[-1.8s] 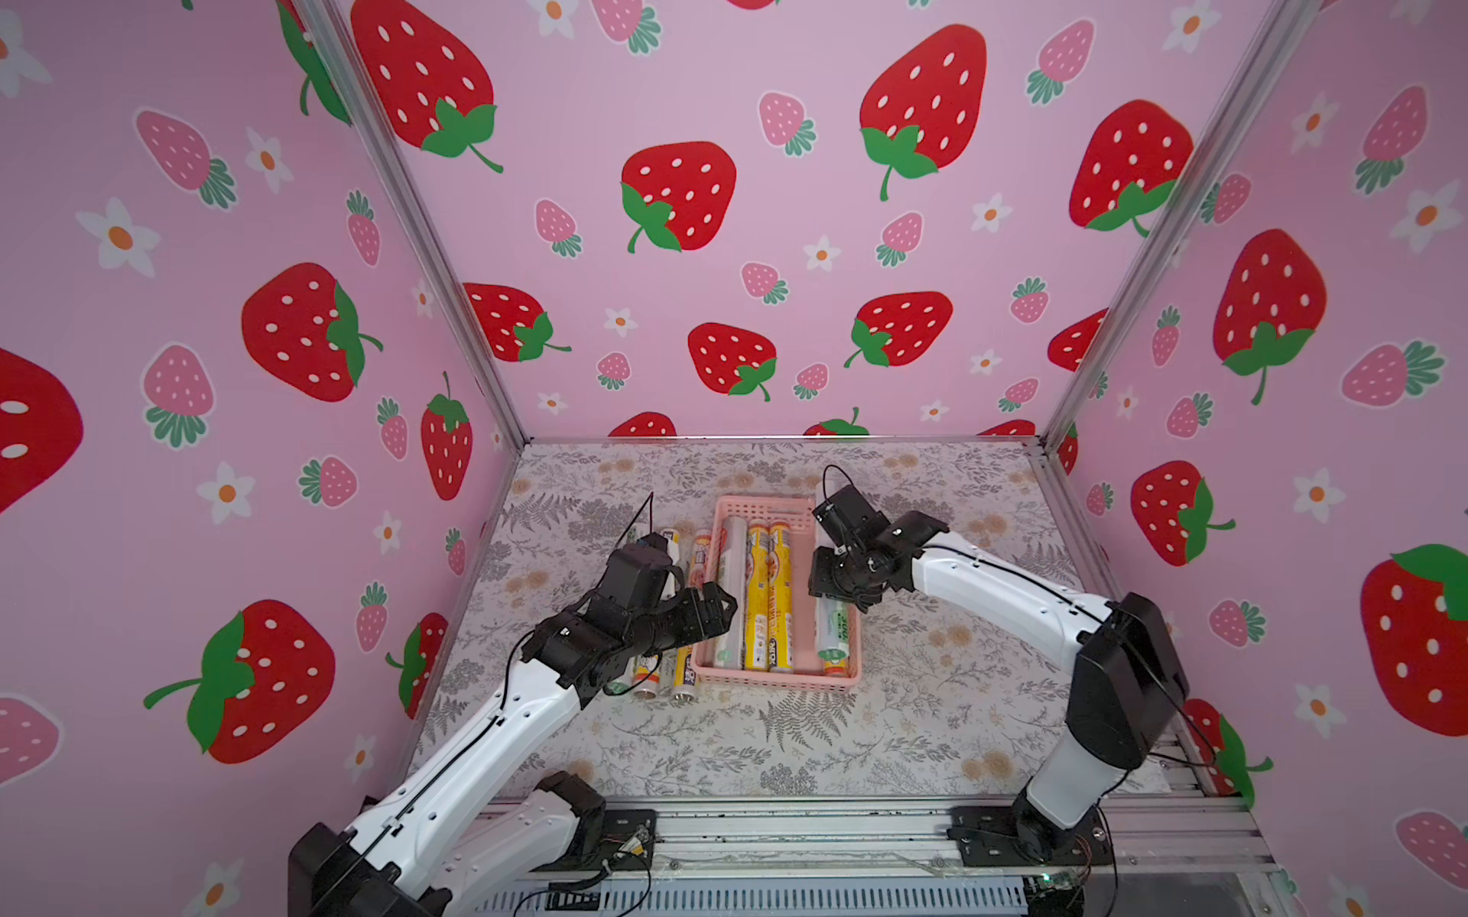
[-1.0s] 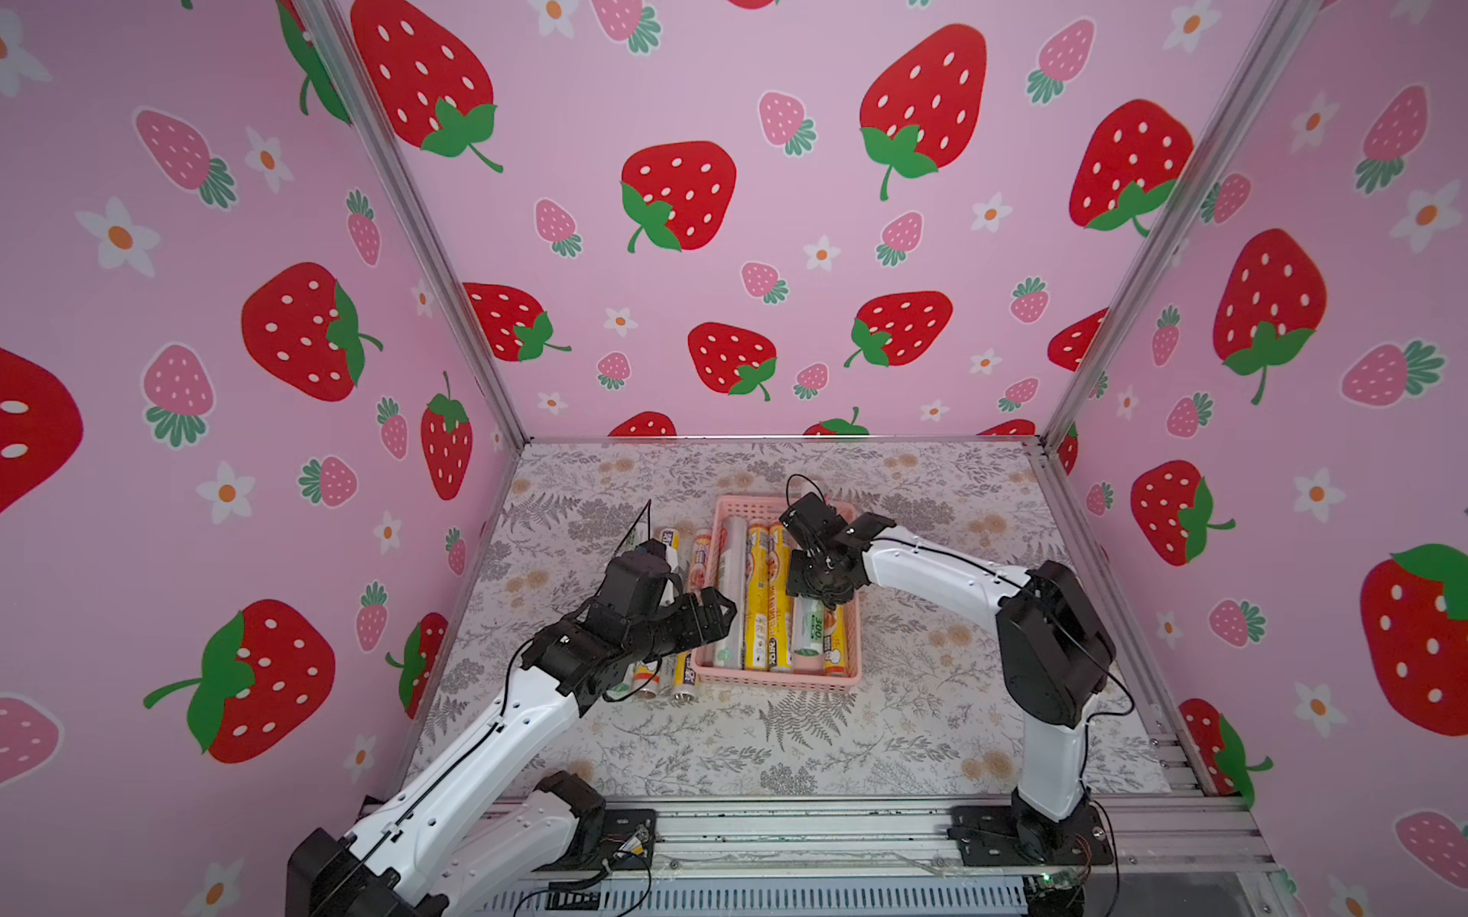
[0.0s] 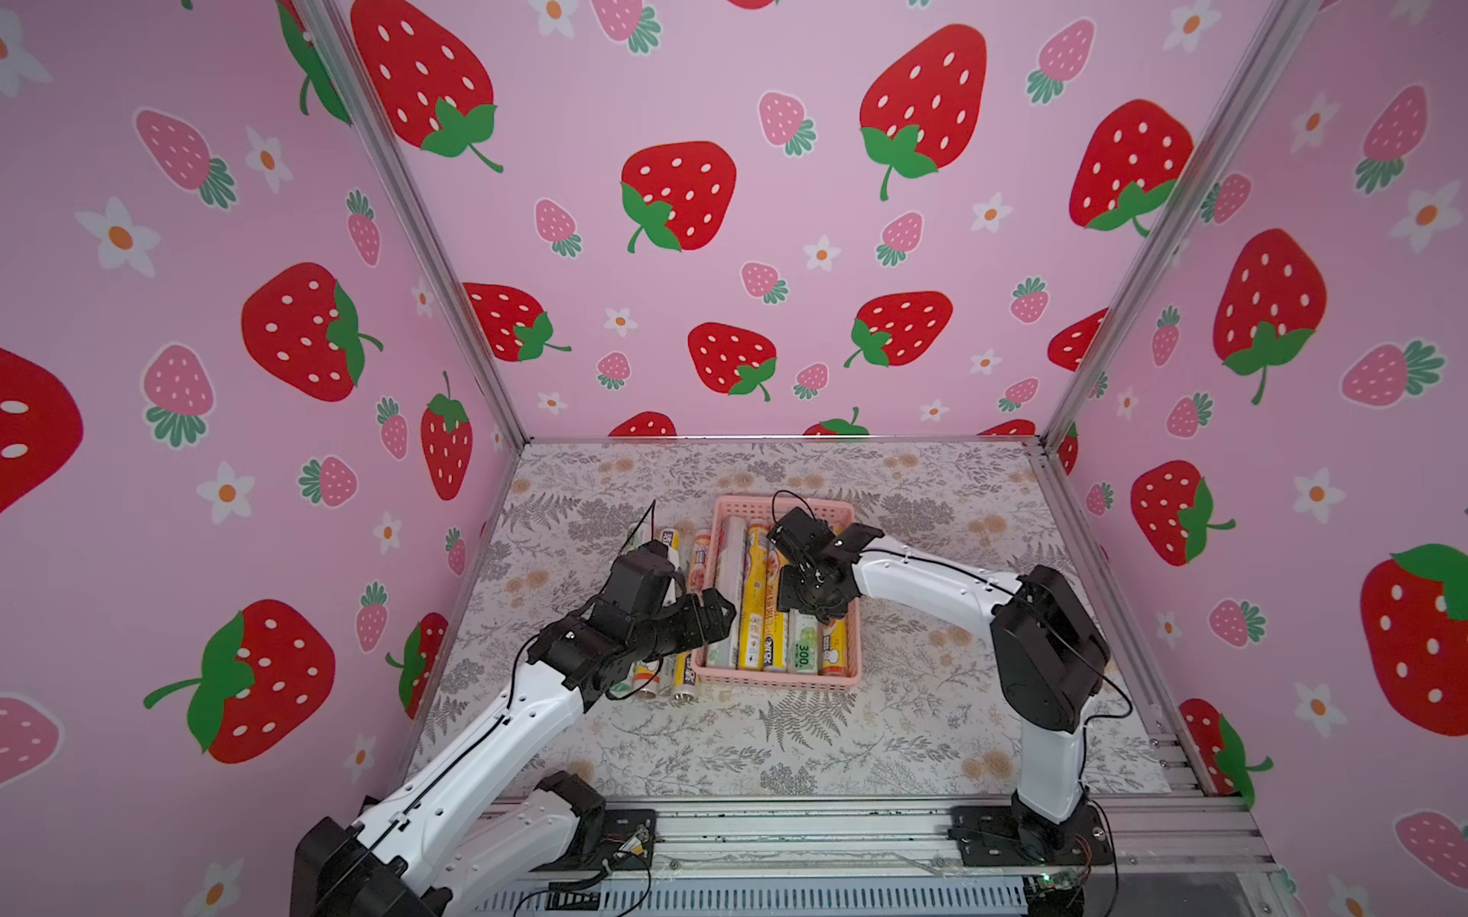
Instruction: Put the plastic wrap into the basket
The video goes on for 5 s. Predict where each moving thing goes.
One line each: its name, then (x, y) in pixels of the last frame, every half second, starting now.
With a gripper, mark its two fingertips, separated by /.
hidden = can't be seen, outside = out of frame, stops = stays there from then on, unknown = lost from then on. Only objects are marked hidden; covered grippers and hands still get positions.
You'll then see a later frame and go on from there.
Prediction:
white and green plastic wrap roll: (628, 610) (628, 610) (628, 610) (628, 610) (623, 609) (618, 606) (614, 601) (611, 605) (608, 617) stops
robot's left gripper: (687, 621)/(733, 607) (660, 625)/(708, 609) (611, 640)/(656, 620) (594, 632)/(636, 616) (599, 625)/(639, 610) (594, 625)/(630, 611) (599, 620)/(627, 608) (590, 622)/(618, 609) (597, 639)/(624, 625) (596, 648)/(625, 631) (599, 651)/(626, 636)
robot's right gripper: (783, 602)/(816, 607) (793, 572)/(829, 577) (836, 598)/(869, 601) (828, 608)/(860, 610) (832, 617)/(863, 618) (835, 614)/(866, 615) stops

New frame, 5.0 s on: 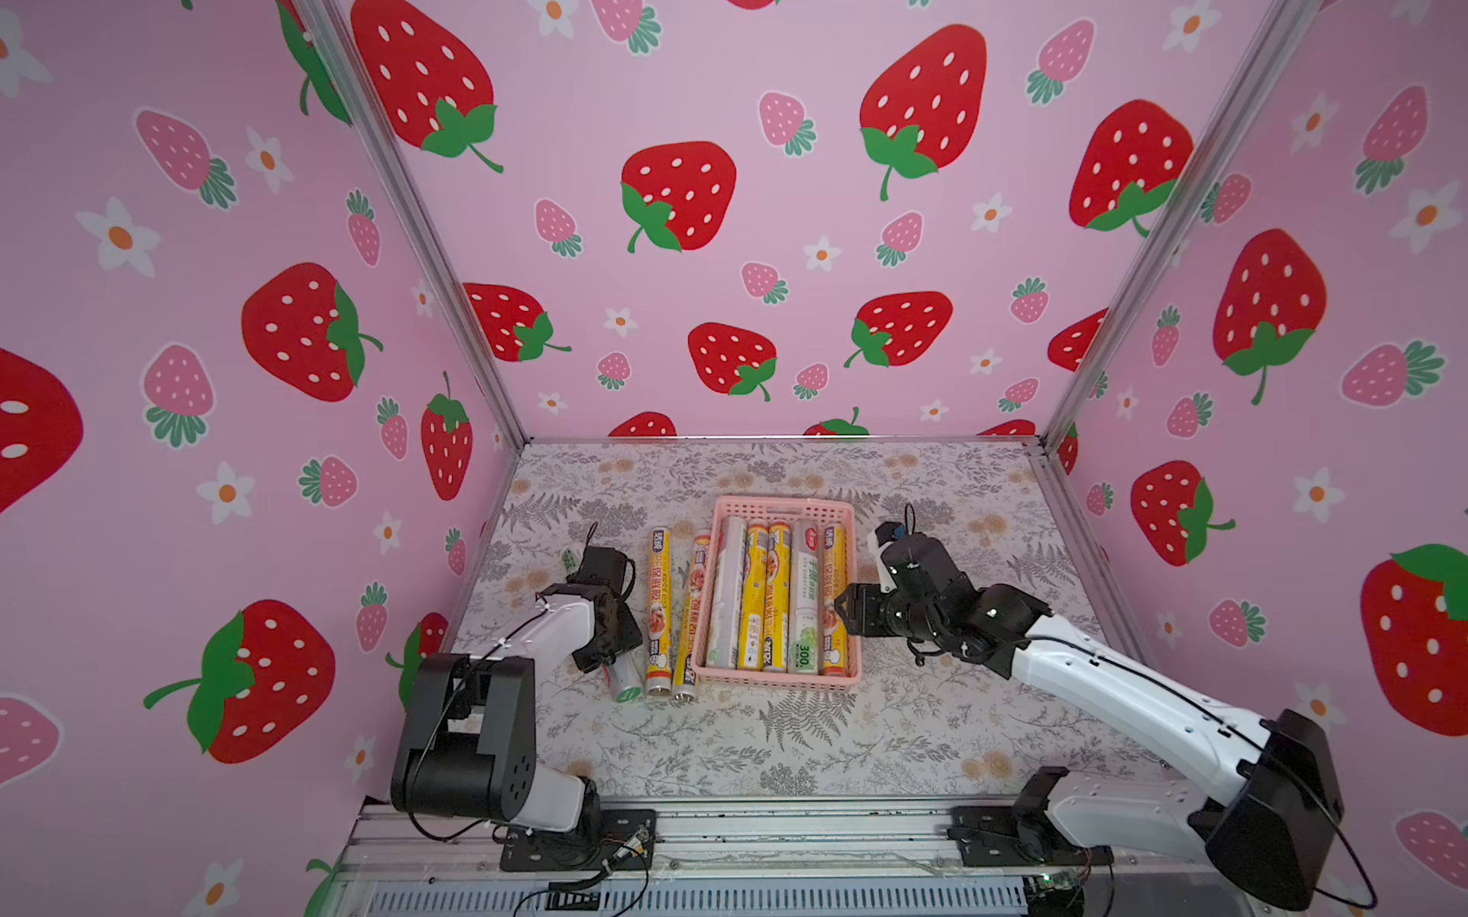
white and green plastic wrap roll: (601, 624) (639, 596) (678, 569) (749, 580) (797, 591) (813, 592) stops
robot's left gripper: (599, 651)/(626, 636) (589, 643)/(617, 627) (642, 589)/(674, 580) (749, 614)/(780, 615) (785, 614)/(816, 614) (801, 613)/(830, 613) (811, 613)/(847, 612) (791, 587)/(836, 587) (642, 603)/(685, 591) (624, 626)/(662, 611) (633, 634)/(666, 622)
robot's right gripper: (835, 605)/(866, 606) (836, 602)/(867, 602) (856, 576)/(889, 578) (882, 577)/(916, 583) (884, 587)/(918, 592) (885, 589)/(919, 594) (882, 590)/(917, 595) (876, 589)/(912, 595) (869, 592)/(905, 597) stops

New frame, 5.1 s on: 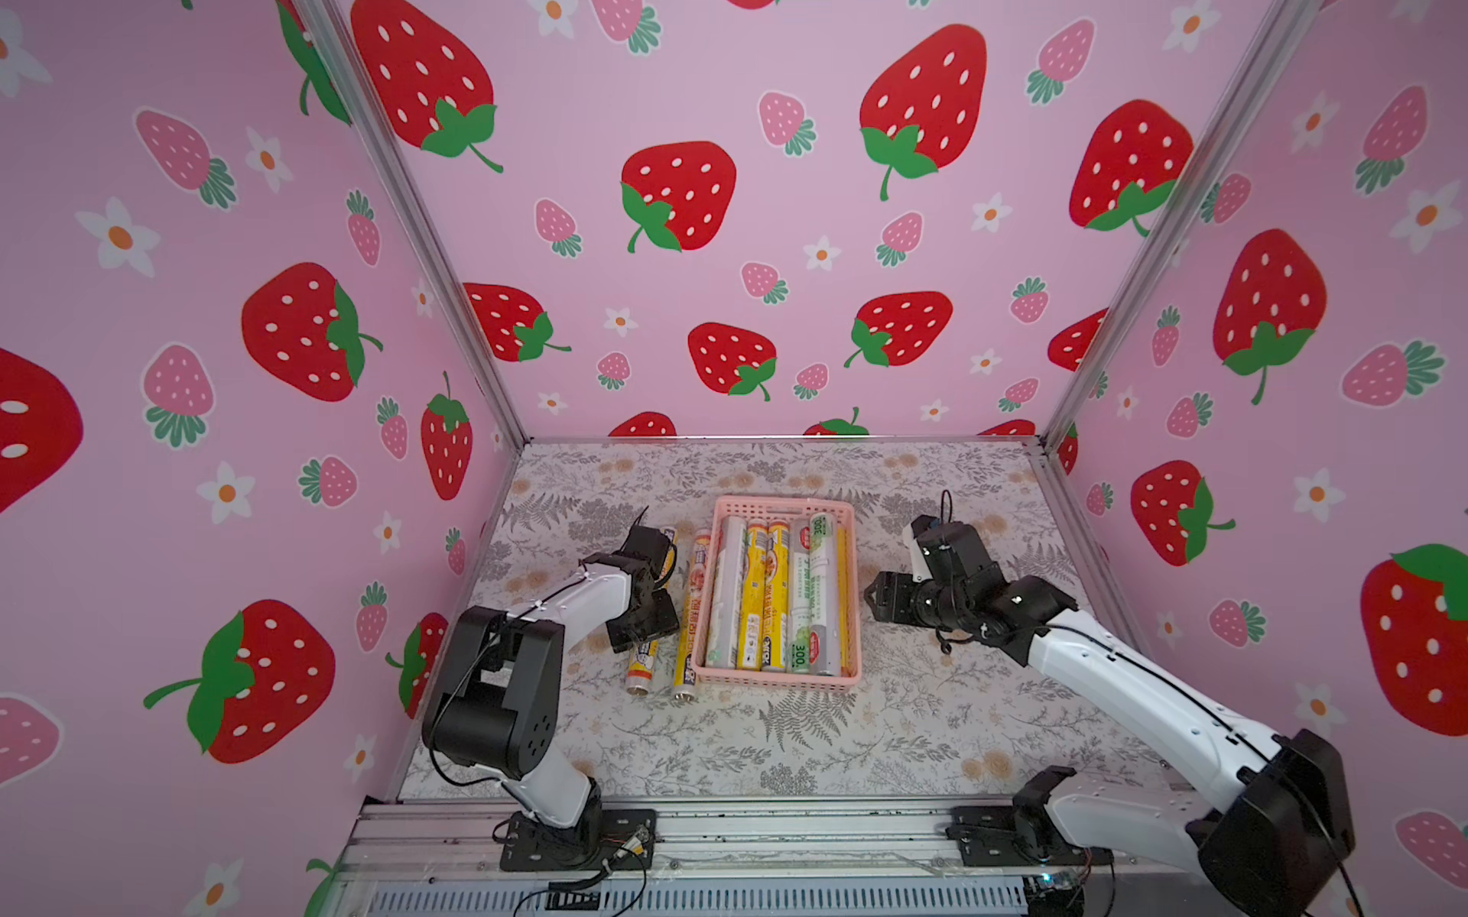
yellow wrap roll with orange end: (654, 610) (633, 598) (631, 569) (732, 572) (766, 582) (772, 587) (780, 589) stops
robot's left gripper: (634, 635)/(666, 623) (632, 624)/(655, 615) (632, 601)/(656, 590) (733, 590)/(757, 586) (762, 600)/(786, 600) (761, 608)/(798, 610) (782, 608)/(821, 609) (757, 598)/(802, 602) (675, 588)/(723, 580) (684, 637)/(726, 627) (710, 647)/(752, 639)
robot's right gripper: (865, 595)/(901, 600) (868, 591)/(904, 596) (867, 580)/(902, 585) (865, 580)/(901, 586) (864, 581)/(900, 586) (856, 578)/(892, 582) (849, 572)/(885, 577) (848, 564)/(883, 570) (837, 568)/(872, 573) (843, 581)/(878, 587) (849, 588)/(884, 596)

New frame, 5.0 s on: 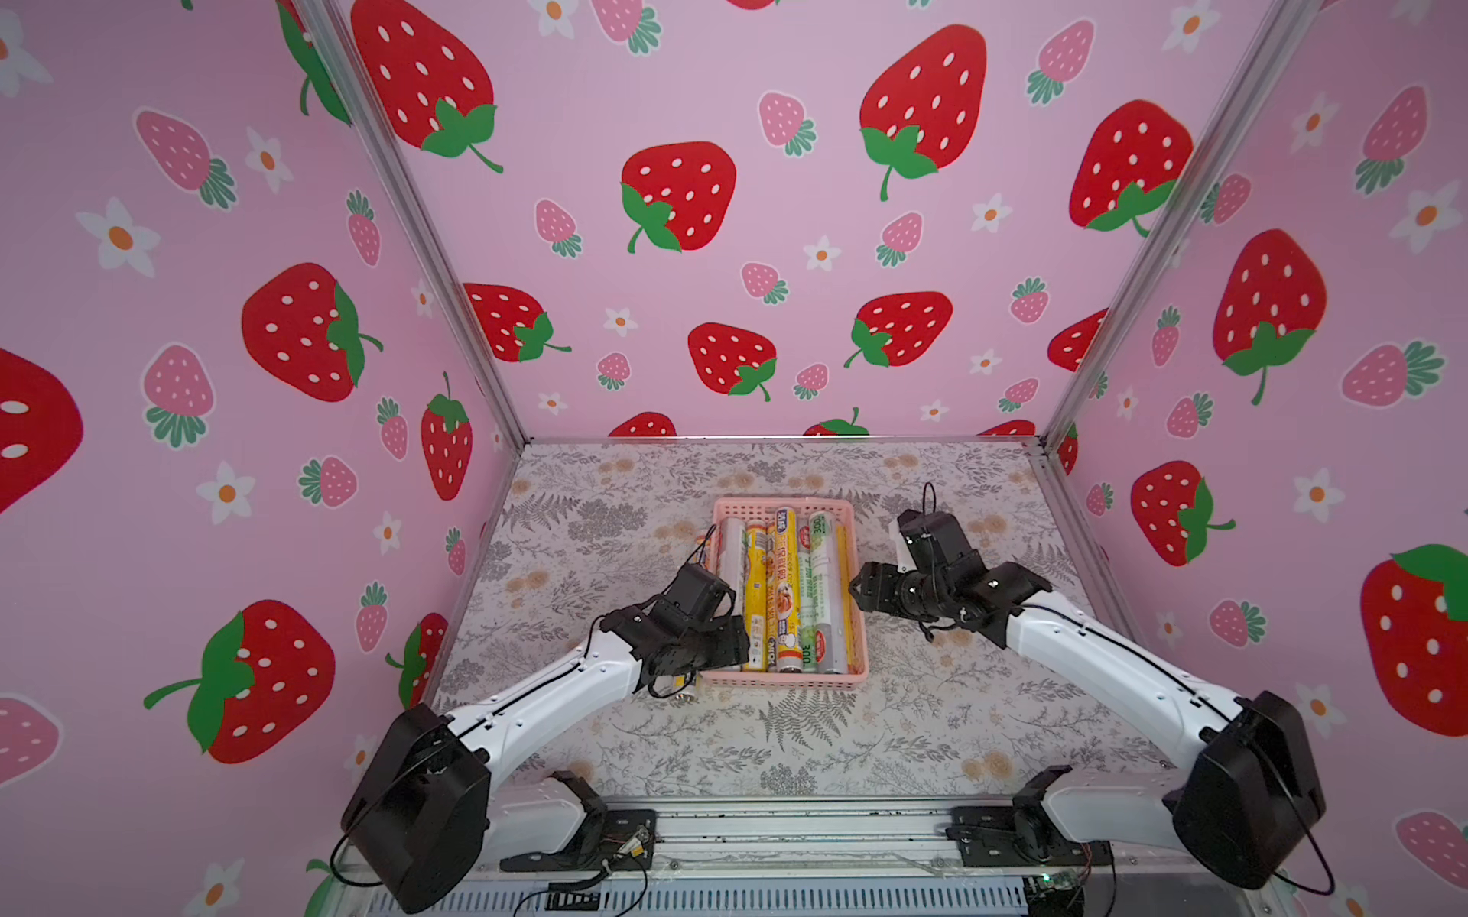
yellow wrap roll with red print: (695, 614) (695, 614) (695, 614) (691, 612) (665, 605) (645, 589) (631, 575) (701, 562) (748, 573) (750, 583) (750, 589)
robot's left gripper: (708, 646)/(749, 638) (696, 639)/(742, 632) (652, 652)/(696, 641) (660, 662)/(700, 652) (661, 660)/(687, 653) (649, 647)/(673, 638) (641, 641)/(665, 630) (718, 618)/(742, 610) (748, 621)/(771, 614) (750, 630)/(773, 623) (745, 641)/(772, 634)
robot's right gripper: (849, 588)/(884, 596) (849, 591)/(884, 598) (847, 590)/(883, 596) (849, 591)/(885, 597) (849, 589)/(885, 594) (844, 575)/(880, 579) (835, 554)/(871, 559) (837, 557)/(873, 561) (838, 570)/(874, 574) stops

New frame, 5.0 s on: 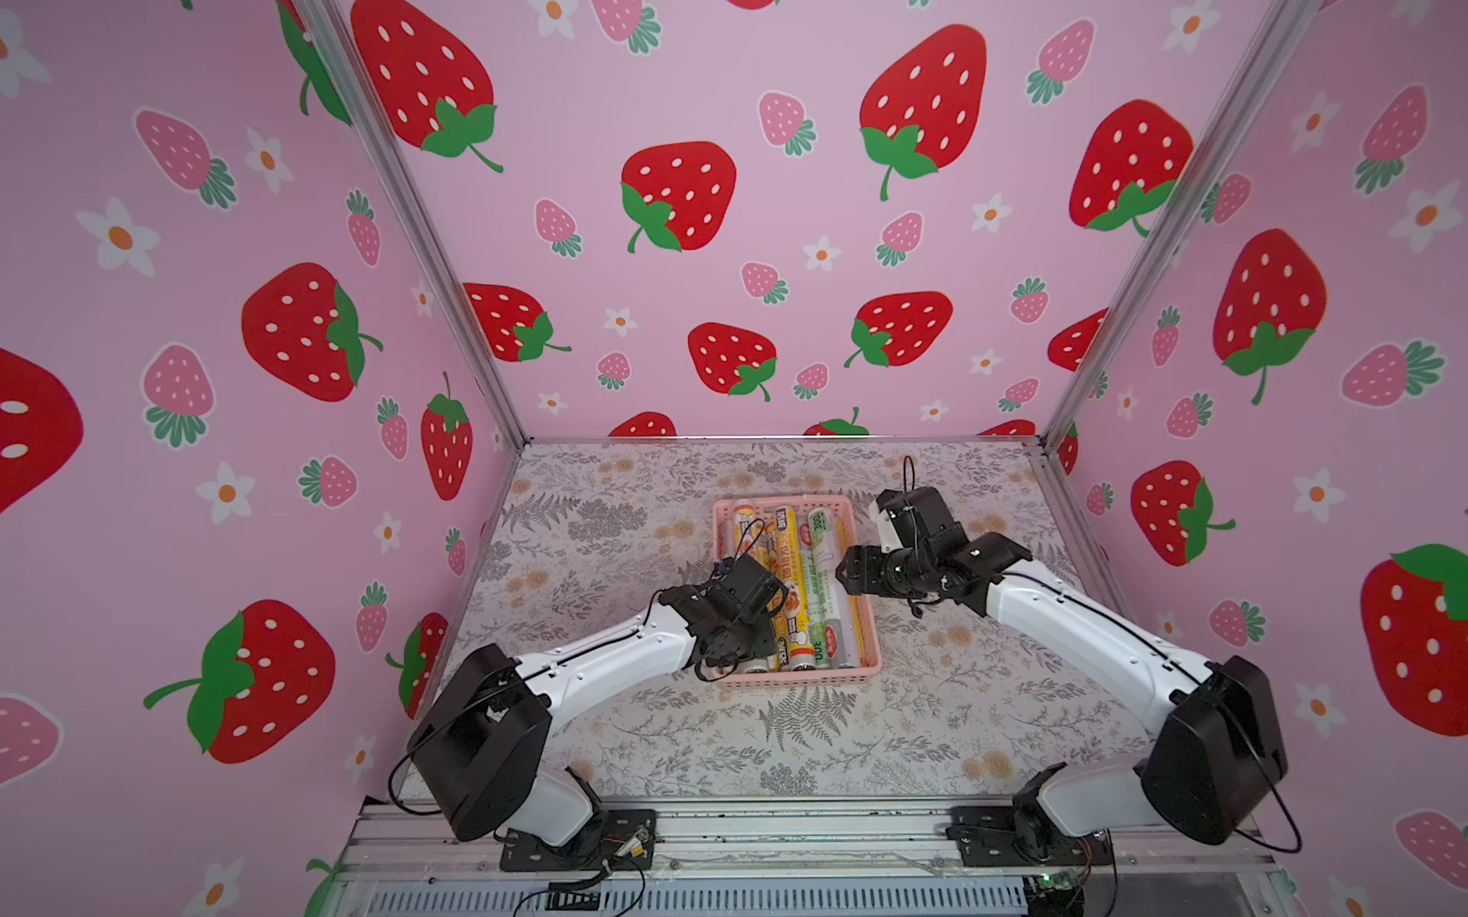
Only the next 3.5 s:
robot's left gripper: (746, 640)/(771, 634) (730, 645)/(775, 638) (677, 594)/(738, 589) (549, 603)/(612, 580) (550, 595)/(607, 576) (568, 575)/(623, 564) stops
robot's right gripper: (836, 574)/(872, 577) (838, 571)/(876, 574) (867, 560)/(922, 563) (957, 558)/(1023, 568) (976, 569)/(1039, 577) (975, 562)/(1033, 573) (964, 558)/(1019, 570) (963, 557)/(1017, 568)

